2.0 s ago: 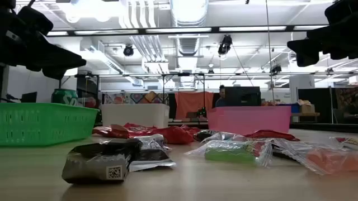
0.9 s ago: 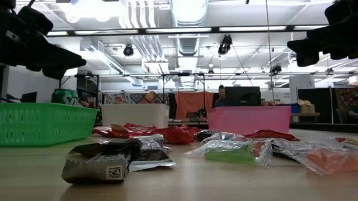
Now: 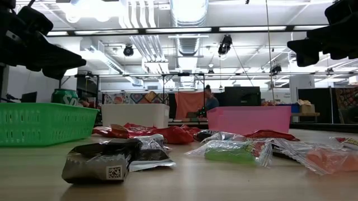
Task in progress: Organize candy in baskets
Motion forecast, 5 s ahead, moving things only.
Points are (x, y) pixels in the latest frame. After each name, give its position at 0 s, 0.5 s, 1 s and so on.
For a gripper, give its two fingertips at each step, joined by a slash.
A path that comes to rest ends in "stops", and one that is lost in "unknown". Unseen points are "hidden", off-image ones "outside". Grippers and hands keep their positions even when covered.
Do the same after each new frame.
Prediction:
robot's left gripper: (84, 62)/(80, 59) (84, 62)/(80, 59) (84, 62)/(80, 59) (84, 59)/(81, 56) (83, 3)/outside (96, 13)/(93, 6) (106, 36)/(105, 29) (132, 26)/(132, 20) (136, 28)/(137, 22) (138, 23)/(139, 17) (138, 23)/(139, 18)
robot's right gripper: (306, 45)/(288, 53) (306, 45)/(288, 53) (306, 45)/(288, 53) (306, 45)/(288, 53) (292, 10)/(280, 26) (277, 42)/(271, 57) (279, 60)/(276, 72) (266, 56)/(265, 68) (268, 82)/(267, 90) (281, 111)/(272, 113) (274, 134)/(267, 129)

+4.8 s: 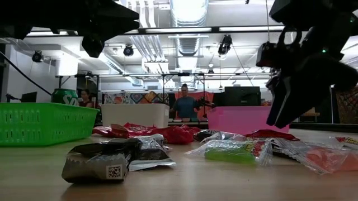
red KitKat candy bar: (270, 136) (269, 135) (263, 127) (230, 69) (229, 84) (228, 95) hidden hidden hidden hidden hidden
robot's left gripper: (138, 23)/(139, 17) (138, 23)/(139, 18) (138, 23)/(139, 18) (138, 22)/(138, 16) (138, 21)/(138, 15) (138, 23)/(138, 17) (137, 27)/(138, 21) (137, 27)/(138, 22) (140, 18)/(140, 12) (145, 63)/(145, 62) (134, 109)/(130, 114)
robot's right gripper: (276, 127)/(269, 125) (272, 140)/(268, 137) (264, 126)/(264, 126) (230, 68)/(230, 68) (218, 68)/(218, 68) (231, 99)/(231, 99) (232, 114)/(232, 113) (230, 109)/(231, 107) (227, 81)/(228, 83) (238, 61)/(236, 65) (240, 64)/(238, 67)

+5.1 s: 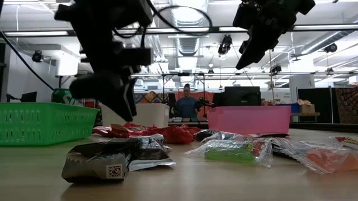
red KitKat candy bar: (169, 135) (169, 135) (169, 135) (169, 135) (169, 135) (169, 135) (164, 134) (162, 128) (165, 118) (186, 73) (199, 48)
red KitKat candy bar: (126, 132) (126, 132) (127, 132) (131, 131) (136, 131) stops
robot's left gripper: (133, 115)/(130, 120) (133, 128)/(129, 133) (134, 130)/(134, 130) (159, 107)/(159, 107) (154, 113)/(154, 113) (156, 112)/(153, 116) (156, 133)/(153, 139) (155, 136)/(154, 138) (160, 121)/(160, 121) (183, 70)/(183, 70) (195, 46)/(195, 46)
robot's right gripper: (241, 64)/(238, 68) (244, 69)/(241, 73) (244, 69)/(241, 73) (244, 69)/(242, 73) (245, 71)/(243, 74) (245, 71)/(243, 74) (245, 71)/(243, 74) (250, 67)/(246, 72) (253, 58)/(248, 64) (239, 52)/(235, 57) (225, 38)/(220, 42)

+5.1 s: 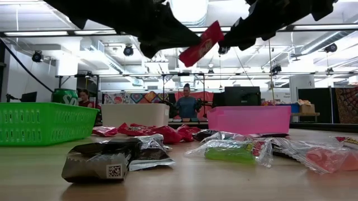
red KitKat candy bar: (201, 45) (208, 45) (214, 45) (231, 83) hidden hidden hidden hidden hidden hidden hidden
robot's left gripper: (199, 42)/(199, 42) (209, 41)/(209, 41) (209, 41)/(209, 41) (176, 57)/(176, 57) (171, 63)/(171, 63) (158, 91)/(157, 90) (123, 81)/(112, 71) (127, 111)/(118, 110) (136, 137)/(129, 143) (138, 143)/(134, 150) (138, 141)/(137, 141)
robot's right gripper: (224, 39)/(219, 44) (219, 40)/(214, 43) (218, 40)/(217, 40) (243, 88)/(244, 88) (236, 99)/(243, 100) (233, 82)/(235, 89) (246, 70)/(245, 82) (246, 71)/(245, 82) (242, 73)/(242, 83) stops

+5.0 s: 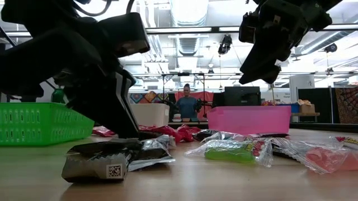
brown and silver chocolate bar: (147, 140) (146, 106) hidden hidden hidden hidden hidden hidden hidden hidden hidden
robot's left gripper: (138, 141)/(137, 141) (139, 110)/(139, 110) (102, 49)/(102, 49) (62, 77)/(62, 76) (54, 106)/(53, 106) (67, 97)/(63, 98) (127, 48)/(126, 48) (142, 33)/(142, 32) stops
robot's right gripper: (242, 72)/(241, 81) (241, 71)/(240, 81) (240, 70)/(240, 80) (237, 67)/(237, 77) (237, 68)/(237, 78) (239, 68)/(239, 79) (243, 71)/(244, 82) (220, 81)/(216, 85) (237, 74)/(241, 85) (335, 92)/(346, 97) outside

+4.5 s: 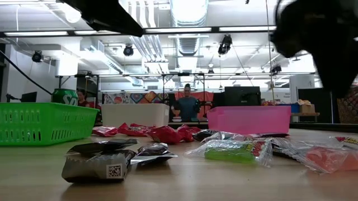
robot's left gripper: (142, 34)/(142, 33) (142, 34)/(142, 33) (142, 33)/(142, 33) (142, 33)/(143, 32) (142, 33)/(142, 32) (142, 33)/(143, 32) (147, 22)/(147, 21) (148, 21)/(148, 19) (150, 16)/(150, 14) (152, 13)/(151, 12) (154, 8)/(154, 7)
robot's right gripper: (335, 92)/(346, 97) outside outside outside outside (325, 114)/(335, 119) (354, 105)/(349, 112) (347, 79)/(339, 85) outside (346, 124)/(344, 121) (326, 98)/(326, 99)

